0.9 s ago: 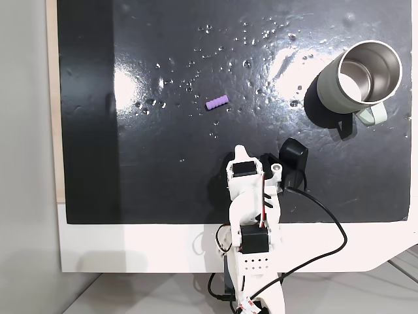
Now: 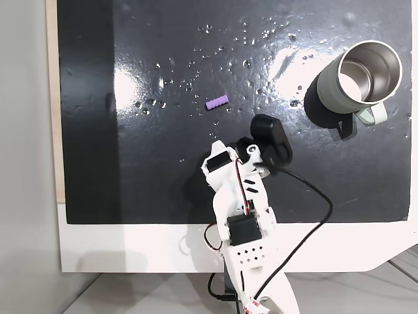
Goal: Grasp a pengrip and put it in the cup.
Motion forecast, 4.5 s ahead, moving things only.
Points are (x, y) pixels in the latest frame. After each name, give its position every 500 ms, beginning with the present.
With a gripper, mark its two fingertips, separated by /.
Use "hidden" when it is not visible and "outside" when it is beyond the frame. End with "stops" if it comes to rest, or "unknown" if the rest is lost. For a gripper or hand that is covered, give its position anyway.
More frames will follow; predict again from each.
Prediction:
purple ribbed pen grip: (217, 102) hidden hidden hidden hidden hidden hidden hidden hidden (349, 75)
gripper: (224, 141)/(224, 141) (210, 120)/(210, 120) (209, 114)/(201, 98) (228, 108)/(224, 87) (220, 112)/(219, 111) (222, 126)/(222, 125) (294, 124)/(294, 123) (366, 83)/(366, 82) (387, 71)/(387, 68) (387, 71)/(390, 25)

